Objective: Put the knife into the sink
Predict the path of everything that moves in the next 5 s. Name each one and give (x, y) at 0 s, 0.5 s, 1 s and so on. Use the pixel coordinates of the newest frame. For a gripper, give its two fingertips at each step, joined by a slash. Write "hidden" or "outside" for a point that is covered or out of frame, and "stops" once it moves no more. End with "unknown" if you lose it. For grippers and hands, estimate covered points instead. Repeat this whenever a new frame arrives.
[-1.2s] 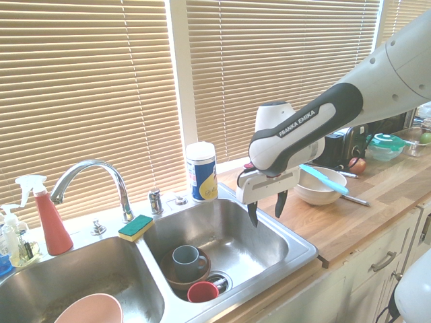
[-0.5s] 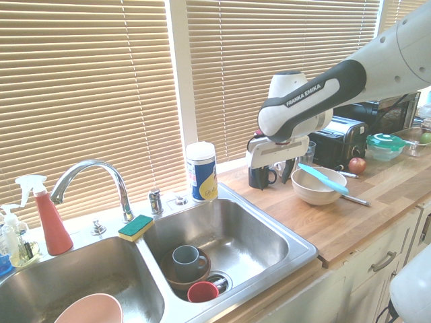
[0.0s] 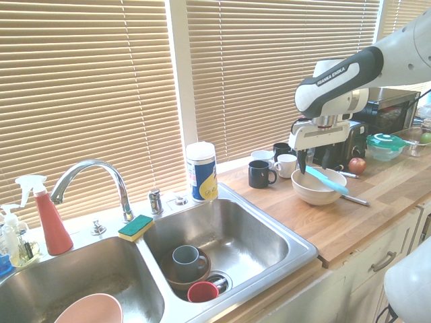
light blue knife: (325, 180) (325, 180) (325, 180) (323, 179) (321, 179) (319, 178) (299, 166) (276, 161) (245, 197) (229, 237) (228, 257)
robot gripper: (303, 174)/(325, 169) (315, 184)/(336, 179) (315, 188)/(335, 183) (316, 188)/(332, 184) (317, 188)/(329, 185) (317, 188)/(325, 185) (298, 175)/(306, 172) (277, 171)/(285, 167) (248, 207)/(255, 202) (232, 247)/(239, 241) (228, 268)/(237, 262)

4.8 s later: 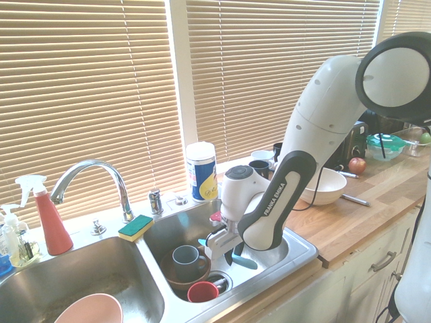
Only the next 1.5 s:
light blue knife: (228, 254) (229, 260) (229, 266) (229, 272)
robot gripper: (230, 265)/(237, 259) (226, 273)/(237, 266) (223, 281)/(237, 274) (220, 289)/(236, 281)

